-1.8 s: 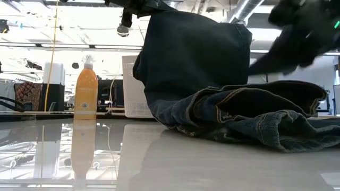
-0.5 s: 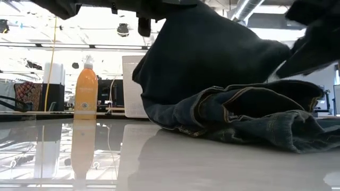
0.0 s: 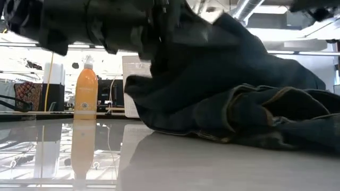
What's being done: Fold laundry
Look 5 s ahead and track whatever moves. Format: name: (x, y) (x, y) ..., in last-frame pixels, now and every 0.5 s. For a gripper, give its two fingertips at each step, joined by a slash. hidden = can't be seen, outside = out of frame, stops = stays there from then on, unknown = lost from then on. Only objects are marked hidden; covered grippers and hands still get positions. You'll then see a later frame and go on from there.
blue denim jeans: (234, 95) (255, 101) (259, 100) (221, 101) (172, 102) (123, 104) (118, 101) (130, 103) (155, 103) (181, 101) (200, 102)
left gripper: (239, 40)/(234, 44) (295, 50)/(287, 54) outside outside outside (158, 94)/(164, 93) (164, 48)/(161, 48) (171, 86)/(177, 85) (157, 94)/(161, 94) (137, 88)/(137, 90) (128, 84)/(126, 86)
right gripper: outside outside outside outside outside (228, 99)/(232, 101) (181, 51)/(186, 54) (195, 86)/(207, 90) (189, 76)/(200, 80) (175, 50)/(182, 53) (174, 38)/(179, 40)

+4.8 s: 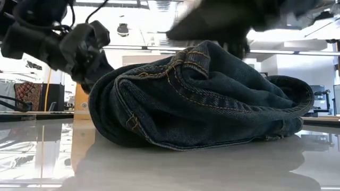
blue denim jeans: (197, 100) (204, 104) (212, 109) (230, 111) (245, 112) (264, 113) (292, 115) stops
left gripper: (125, 85)/(122, 88) (134, 83)/(131, 85) (143, 80)/(139, 82) (143, 84)/(139, 85) (139, 88)/(136, 89) (137, 89)/(134, 91) (134, 91)/(131, 93) (136, 91)/(133, 93) (137, 91)/(134, 93) (133, 90)/(130, 92) (134, 93)/(131, 94)
right gripper: (166, 34)/(171, 37) (187, 42)/(191, 45) (207, 50)/(212, 53) (231, 60)/(236, 63) (230, 80)/(237, 79) (226, 102)/(236, 98) (258, 99)/(266, 96) (292, 102)/(299, 97) (316, 123)/(326, 112) (288, 118)/(297, 110) (314, 117)/(320, 109)

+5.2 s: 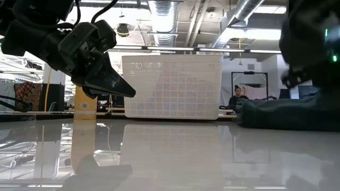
blue denim jeans: (293, 114) (287, 114) (284, 114) stops
dark grey shorts: hidden hidden hidden hidden hidden hidden hidden (177, 72) (196, 39) (290, 69) (279, 80)
left gripper: (135, 94)/(132, 95) (136, 89)/(133, 90) (148, 61)/(144, 63) (168, 36)/(164, 38) (163, 47)/(159, 49) (162, 50)/(159, 52) (161, 55)/(158, 57) (159, 60)/(156, 62) (157, 63)/(155, 65) (157, 63)/(155, 65) (178, 34)/(175, 38)
right gripper: (324, 117)/(329, 109) (312, 118)/(310, 108) (298, 87)/(306, 84) (252, 39)/(255, 38) (198, 34)/(204, 33) (184, 66)/(193, 68) (174, 65)/(181, 67) (166, 65)/(171, 66) outside outside (260, 22)/(265, 21)

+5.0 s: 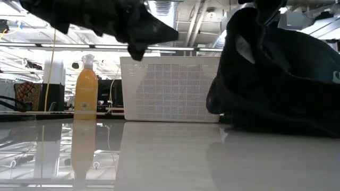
dark grey shorts: (279, 80) (279, 79) (274, 75) (269, 72) (208, 60) (188, 74) (218, 94) (216, 102) (216, 107) (217, 107) (219, 108)
left gripper: (178, 34)/(175, 38) (236, 41)/(226, 55) (222, 38)/(215, 47) (207, 35)/(204, 40) outside (147, 26)/(150, 24) (165, 79)/(170, 76) (110, 92)/(122, 88) (76, 97)/(92, 93) (73, 102)/(83, 96) (69, 110)/(75, 106)
right gripper: (260, 22)/(265, 21) (256, 12)/(261, 12) outside outside outside outside (301, 42)/(309, 42) (305, 52)/(314, 52) (311, 61)/(319, 61) (318, 60)/(327, 60) (322, 45)/(335, 46)

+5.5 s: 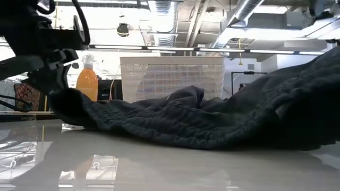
dark grey shorts: (220, 111) (220, 111) (220, 112) (212, 100) (199, 67) (220, 56) (226, 51) (211, 46) (211, 54) (195, 70) (167, 86)
left gripper: (61, 103)/(69, 101) (61, 103)/(69, 101) (60, 103)/(67, 101) (66, 79)/(73, 77) (86, 18)/(92, 16) outside outside outside outside outside outside
right gripper: (316, 19)/(339, 21) (307, 30)/(339, 28) (280, 65)/(338, 55) (279, 75)/(335, 66) outside outside outside outside outside outside outside

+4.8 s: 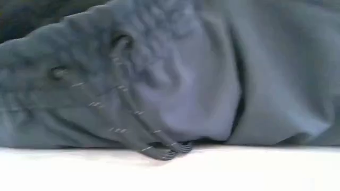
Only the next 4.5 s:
dark grey shorts: (173, 80) (157, 95) (149, 107) (149, 107) (149, 107) (149, 107) (149, 107) (149, 107) (149, 106) (151, 103)
right gripper: outside (31, 29)/(35, 36) (22, 49)/(28, 57) (25, 51)/(31, 60) (27, 51)/(32, 59) (27, 49)/(32, 56) (175, 58)/(193, 45) (271, 93)/(286, 86) (315, 113)/(328, 113) (325, 109)/(334, 109)

